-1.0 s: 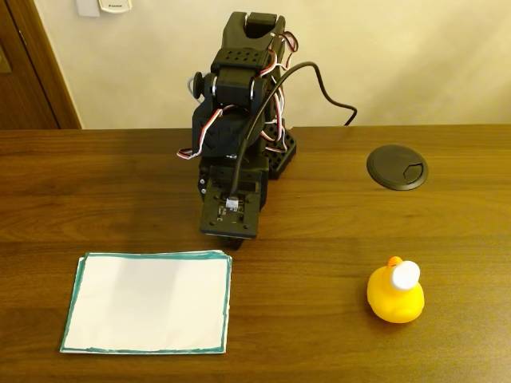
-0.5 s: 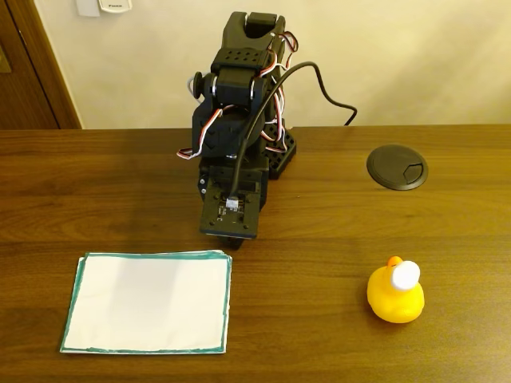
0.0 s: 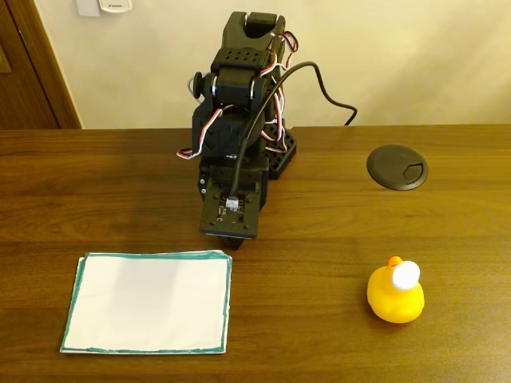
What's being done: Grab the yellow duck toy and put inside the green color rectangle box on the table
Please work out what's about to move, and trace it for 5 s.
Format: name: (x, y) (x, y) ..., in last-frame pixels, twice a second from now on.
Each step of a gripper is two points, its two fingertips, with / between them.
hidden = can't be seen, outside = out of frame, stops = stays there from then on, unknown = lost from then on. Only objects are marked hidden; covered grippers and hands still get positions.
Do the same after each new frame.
yellow rubber duck: (396, 291) (396, 291) (396, 291) (396, 291) (396, 291) (399, 290) (406, 286) (368, 271) (203, 284) (158, 291) (160, 291)
gripper: (235, 242)/(234, 242) (236, 242)/(235, 242) (227, 236)/(212, 233) (274, 247)/(228, 252) (396, 252)/(358, 280) (438, 257)/(405, 292) (421, 263)/(392, 292) (407, 255)/(400, 262) (202, 274)/(189, 274) (176, 288)/(156, 286) (186, 258)/(136, 251)

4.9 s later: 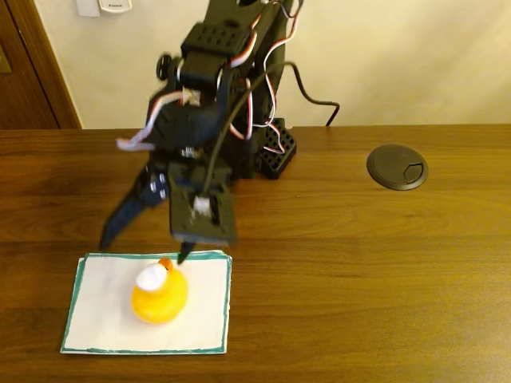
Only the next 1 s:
gripper: (178, 270)/(118, 263) (269, 260)/(269, 260) (250, 248)/(250, 248)

